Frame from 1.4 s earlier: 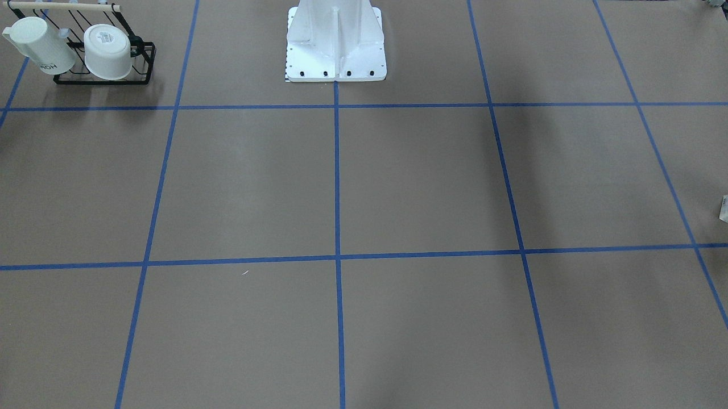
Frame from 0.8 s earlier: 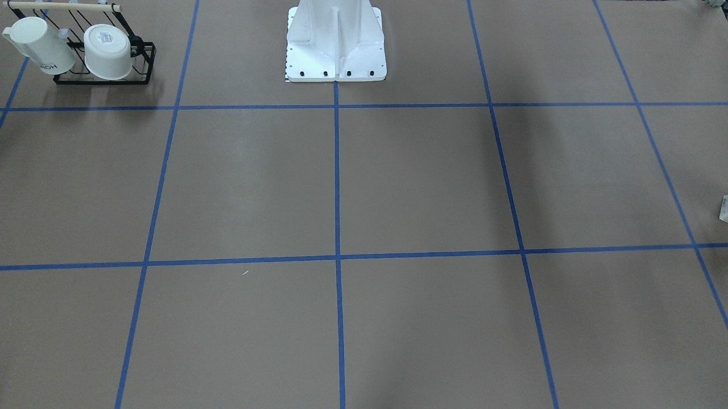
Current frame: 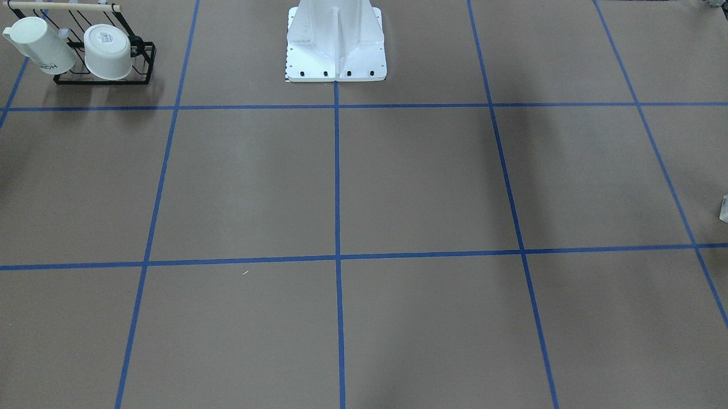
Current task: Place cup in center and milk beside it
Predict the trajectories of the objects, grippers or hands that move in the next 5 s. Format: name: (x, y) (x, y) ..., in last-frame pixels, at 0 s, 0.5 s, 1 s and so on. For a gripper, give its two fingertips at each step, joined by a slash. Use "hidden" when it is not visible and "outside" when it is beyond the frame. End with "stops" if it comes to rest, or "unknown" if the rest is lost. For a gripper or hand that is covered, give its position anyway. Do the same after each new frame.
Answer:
white HOME mug: hidden (0, 291) (74, 286) (183, 278) (240, 266) (298, 254) (317, 249) stops
left gripper: outside outside outside (164, 270)/(169, 262) (227, 256)/(232, 249) (289, 243)/(296, 237) (313, 239)/(320, 233) (319, 240)/(327, 233) (272, 243)/(279, 233) (141, 251)/(149, 241) (46, 254)/(54, 243)

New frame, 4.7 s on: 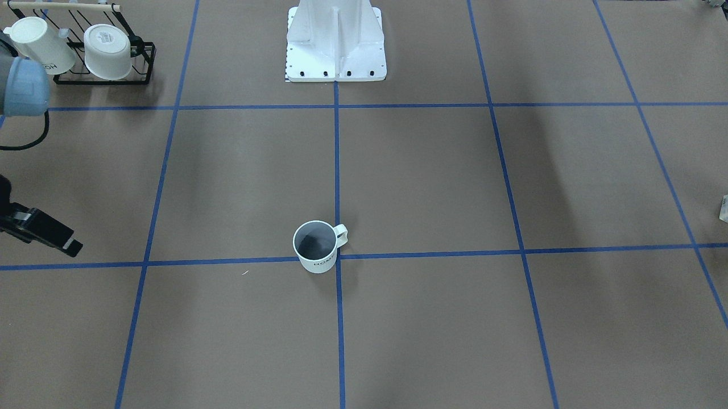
left gripper: (73, 256)/(81, 245) (20, 252)/(27, 240) (11, 249)/(18, 238) stops

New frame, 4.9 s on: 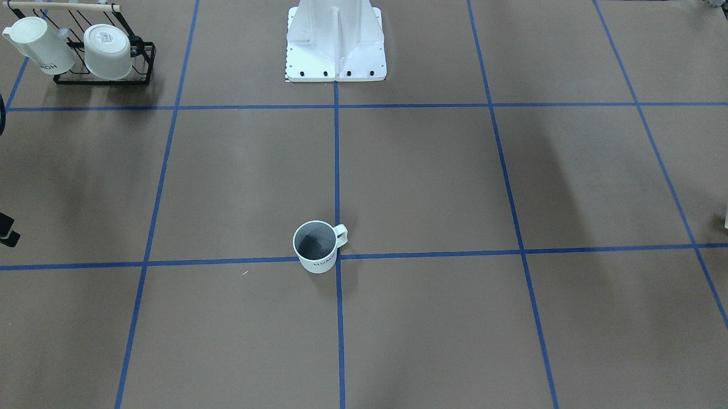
blue and white milk carton: (727, 217) (686, 217) (644, 216) (549, 221) (438, 228) (382, 230) (376, 226) (370, 223) stops
right gripper: outside outside (646, 198)/(682, 200) (551, 205)/(588, 207) (426, 214)/(465, 215) (363, 216)/(404, 218) (355, 213)/(399, 214) (347, 209)/(394, 211) (372, 205)/(423, 208) (446, 198)/(499, 201) (560, 183)/(610, 184)

